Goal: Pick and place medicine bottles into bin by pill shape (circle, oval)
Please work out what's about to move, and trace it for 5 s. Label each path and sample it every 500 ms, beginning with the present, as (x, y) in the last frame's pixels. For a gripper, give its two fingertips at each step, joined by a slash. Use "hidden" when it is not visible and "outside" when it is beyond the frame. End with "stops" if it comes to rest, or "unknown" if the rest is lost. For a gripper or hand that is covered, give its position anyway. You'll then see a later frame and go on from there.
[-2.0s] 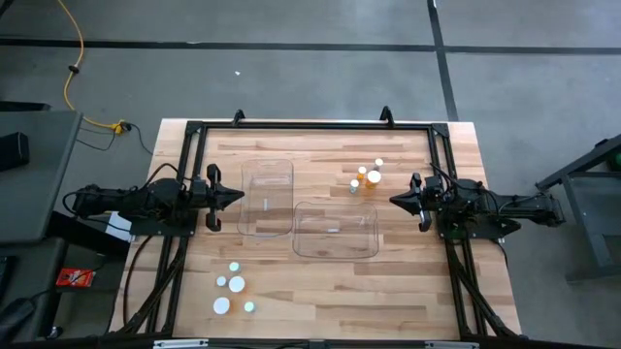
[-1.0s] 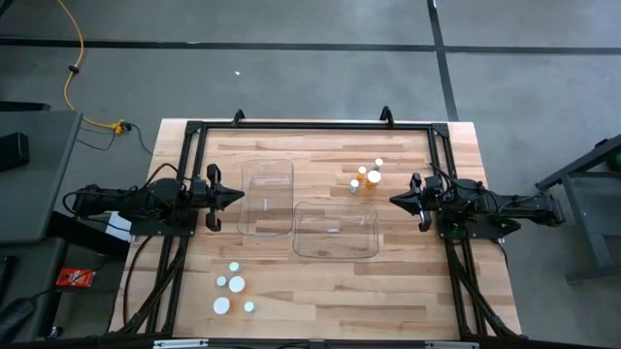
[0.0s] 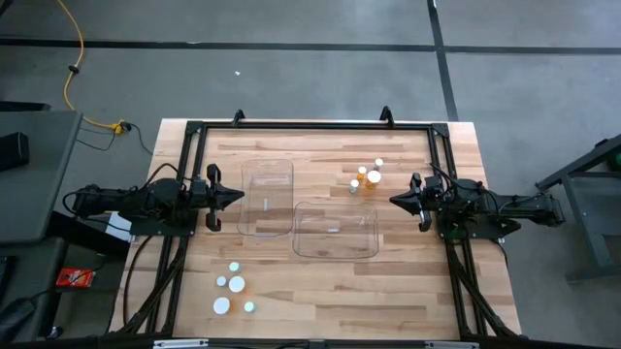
robot's right gripper: (389, 200)/(389, 200) (391, 193)/(391, 193) (402, 162)/(401, 161) (371, 164)/(382, 157) (367, 173)/(383, 169) (364, 182)/(380, 177) (367, 180)/(379, 175) (372, 182)/(381, 177) (360, 185)/(365, 177) (354, 222)/(356, 209) (347, 227)/(357, 222)

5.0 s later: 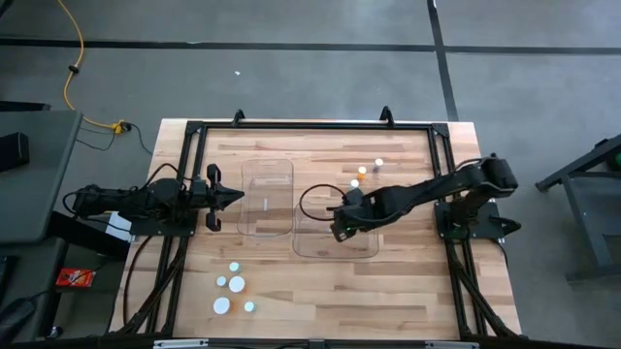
robot's left gripper: (244, 194)/(244, 194) (244, 194)/(244, 194) (244, 194)/(244, 194) (244, 194)/(244, 194) (244, 194)/(244, 194) (239, 187)/(238, 188) (227, 169)/(227, 169) (242, 168)/(240, 176) (257, 186)/(248, 208) (243, 253)/(234, 278) (242, 281)/(237, 305)
robot's right gripper: (347, 227)/(357, 222) (347, 223)/(359, 220) (347, 221)/(359, 218) (345, 222)/(362, 217) (354, 197)/(370, 187) (372, 192)/(382, 183) (364, 181)/(370, 169) (363, 178)/(369, 166) (363, 172)/(369, 162) stops

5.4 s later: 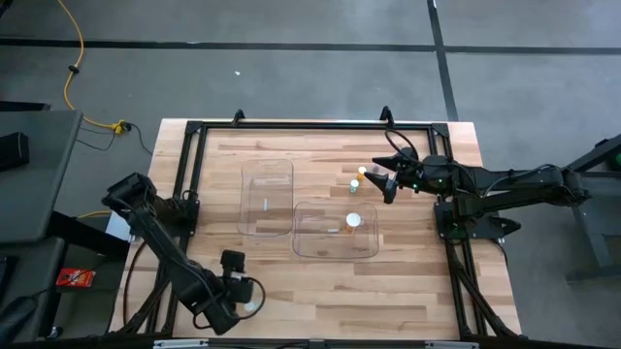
robot's left gripper: (243, 274)/(238, 297) (242, 276)/(236, 299) (241, 273)/(236, 295) (241, 277)/(237, 290) (240, 265)/(237, 279) (302, 196)/(304, 210) (320, 215)/(320, 227) (320, 216)/(320, 228) (321, 219)/(320, 231) (325, 213)/(323, 231) (325, 186)/(328, 206)

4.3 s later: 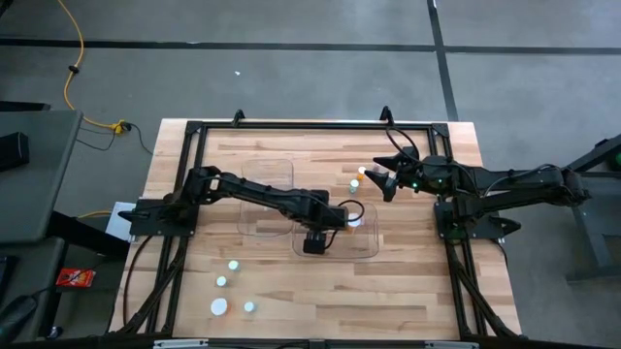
small clear bottle with white cap: (377, 165) (377, 165) (377, 165) (377, 165) (377, 165) hidden (377, 165) (377, 165) (376, 166) (376, 166) (366, 160)
robot's left gripper: (323, 217)/(321, 232) (321, 199)/(321, 218) (307, 183)/(311, 203) (264, 187)/(267, 206) (262, 173)/(267, 190) (261, 159)/(267, 174) (261, 159)/(267, 174) (261, 159)/(267, 174) (261, 158)/(267, 174) (261, 158)/(267, 174) (266, 169)/(268, 187)
robot's right gripper: (365, 171)/(373, 160) (365, 171)/(373, 160) (365, 171)/(373, 160) (365, 170)/(372, 160) (364, 163)/(372, 157) (368, 168)/(384, 162) (372, 164)/(388, 160) (373, 164)/(386, 162) (374, 164)/(381, 163) (376, 164)/(382, 163) (367, 159)/(370, 157)

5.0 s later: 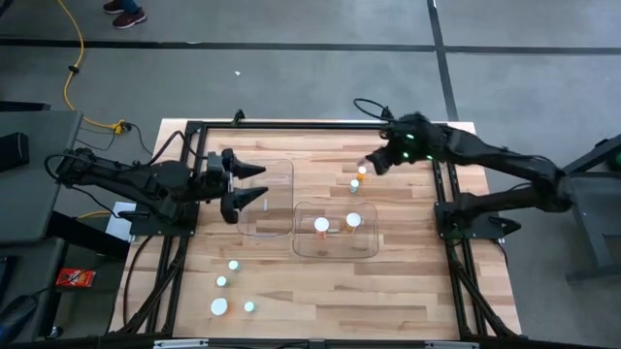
small clear bottle with white cap: (366, 160) (357, 189) (351, 207) hidden hidden hidden (355, 239) stops
robot's left gripper: (266, 169)/(268, 187) (268, 174)/(269, 192) (268, 174)/(269, 192) (268, 173)/(269, 193) (268, 173)/(269, 193) (268, 172)/(269, 191) (268, 172)/(269, 191) (268, 172)/(269, 191) (267, 178)/(268, 196) (248, 259)/(245, 280) (235, 260)/(234, 278)
robot's right gripper: (367, 159)/(370, 157) (361, 175)/(362, 171) (352, 224)/(354, 218) (353, 230)/(358, 226) (353, 236)/(359, 233) (350, 237)/(361, 231) (353, 211)/(362, 199) (368, 191)/(370, 179) stops

